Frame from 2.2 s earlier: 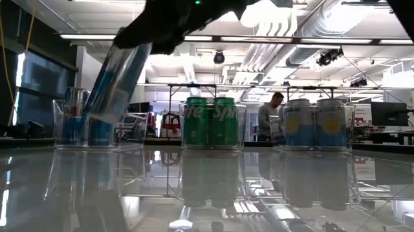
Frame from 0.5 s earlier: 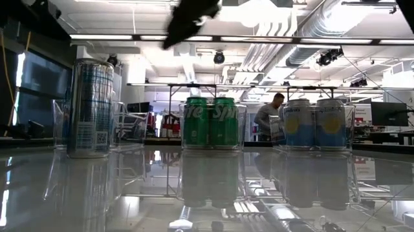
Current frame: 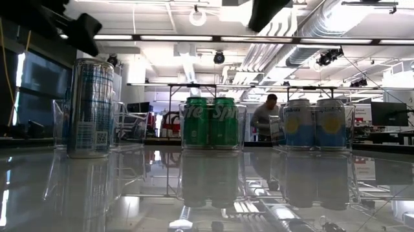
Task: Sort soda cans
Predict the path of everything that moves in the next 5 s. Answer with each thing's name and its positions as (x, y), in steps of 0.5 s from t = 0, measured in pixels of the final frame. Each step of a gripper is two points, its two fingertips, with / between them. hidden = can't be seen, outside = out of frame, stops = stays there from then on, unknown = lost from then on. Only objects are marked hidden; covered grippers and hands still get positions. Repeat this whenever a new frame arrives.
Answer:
blue and silver Red Bull can: (91, 108) (91, 108) (91, 108) (89, 107) (89, 89) (91, 58) (92, 42) (91, 80) (90, 112) (88, 116) (87, 118)
robot's left gripper: (93, 40)/(53, 20) (122, 61)/(86, 54) (115, 79)/(77, 73) (106, 80)/(85, 69) (51, 86)/(55, 82) (47, 71)/(56, 67) (91, 15)/(103, 11) (101, 63)/(112, 64) (88, 92)/(100, 93) (83, 103)/(97, 104) (81, 97)/(97, 96)
robot's right gripper: (250, 34)/(247, 33) (264, 2)/outside (264, 3)/(269, 1) (263, 3)/(268, 0) (273, 23)/(275, 12) (272, 25)/(276, 11) (269, 21)/(273, 6) (272, 19)/(276, 4) (274, 17)/(277, 3) stops

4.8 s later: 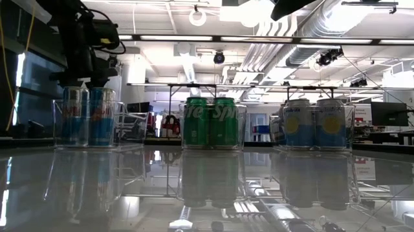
blue and silver Red Bull can: hidden hidden hidden hidden hidden hidden hidden (181, 77) (204, 94) (226, 111) (215, 111)
robot's left gripper: (81, 101)/(96, 101) (84, 89)/(101, 85) (95, 56)/(107, 45) (95, 61)/(106, 50) (96, 66)/(107, 56) (95, 66)/(107, 56) (96, 66)/(107, 55) (98, 65)/(107, 53) stops
robot's right gripper: (274, 17)/(277, 2) outside outside outside outside outside outside (194, 61)/(194, 69) (195, 95)/(192, 98) (236, 95)/(230, 100) (225, 95)/(219, 100)

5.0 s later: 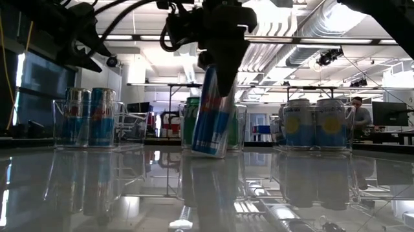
blue and silver Red Bull can: (215, 111) (207, 111) (208, 111) (208, 111) (208, 111) (207, 112) (184, 93) (155, 70) (132, 70) (118, 104) (113, 117)
robot's left gripper: (99, 64)/(107, 49) (99, 62)/(105, 45) (125, 9)/outside outside (224, 48)/(200, 40) (224, 77)/(203, 75) (216, 78)/(209, 70) (157, 27)/(156, 22) (126, 58)/(130, 56) (117, 87)/(121, 85) (111, 98)/(116, 95)
robot's right gripper: (225, 95)/(219, 100) (209, 69)/(201, 75) outside/(247, 12) outside/(307, 25) (309, 8)/(307, 39) (310, 9)/(308, 40) (310, 10)/(308, 40) (307, 12)/(306, 40) (304, 13)/(305, 39) stops

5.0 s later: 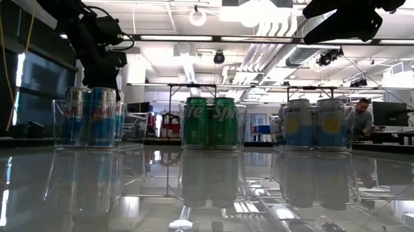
robot's left gripper: (111, 98)/(116, 95) (108, 98)/(115, 93) (109, 65)/(115, 58) (91, 6)/outside (90, 18)/(89, 6) outside (105, 18)/(104, 16) (107, 36)/(107, 36) (105, 48)/(105, 48) (105, 48)/(105, 48) (97, 39)/(97, 39)
robot's right gripper: (304, 14)/(304, 39) (304, 14)/(304, 39) outside/(306, 13) outside (318, 3)/(317, 3) (332, 19)/(331, 19) (336, 21)/(336, 21) (332, 23)/(332, 23) (323, 73)/(323, 73) (323, 77)/(323, 77) (331, 52)/(331, 52)

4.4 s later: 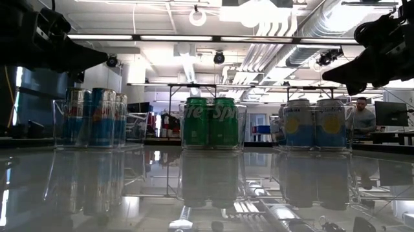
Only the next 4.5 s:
robot's left gripper: (105, 48)/(105, 48) (98, 39)/(98, 39) stops
robot's right gripper: (323, 77)/(323, 77) (329, 57)/(329, 57) (331, 49)/(331, 49) (360, 32)/(360, 32) (349, 46)/(349, 46) stops

